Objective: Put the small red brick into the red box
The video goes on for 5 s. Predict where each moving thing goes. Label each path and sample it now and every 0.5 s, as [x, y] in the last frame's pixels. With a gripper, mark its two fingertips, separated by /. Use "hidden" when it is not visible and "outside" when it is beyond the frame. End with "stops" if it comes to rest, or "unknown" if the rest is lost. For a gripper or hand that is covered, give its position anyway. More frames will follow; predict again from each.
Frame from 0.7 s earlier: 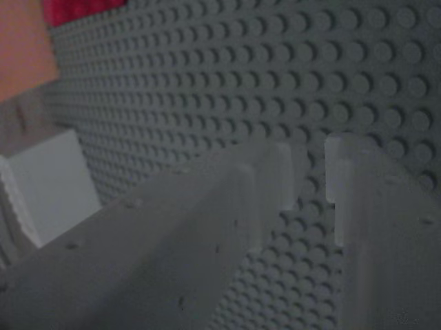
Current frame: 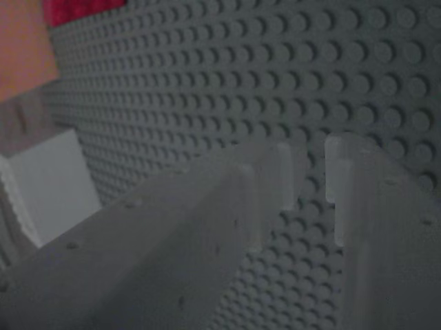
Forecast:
small red brick: hidden hidden [275, 123] [277, 126] [280, 131] [285, 144] [290, 158] [292, 164] [292, 164] hidden hidden
white robot gripper: [300, 165]/[329, 162] [265, 162]/[329, 162] [229, 159]/[329, 162] [220, 159]/[329, 162] [227, 159]/[329, 162] [240, 161]/[329, 162] [253, 162]/[329, 162] [258, 162]/[329, 162] [258, 162]/[329, 162] [268, 163]/[329, 162] [286, 164]/[329, 162]

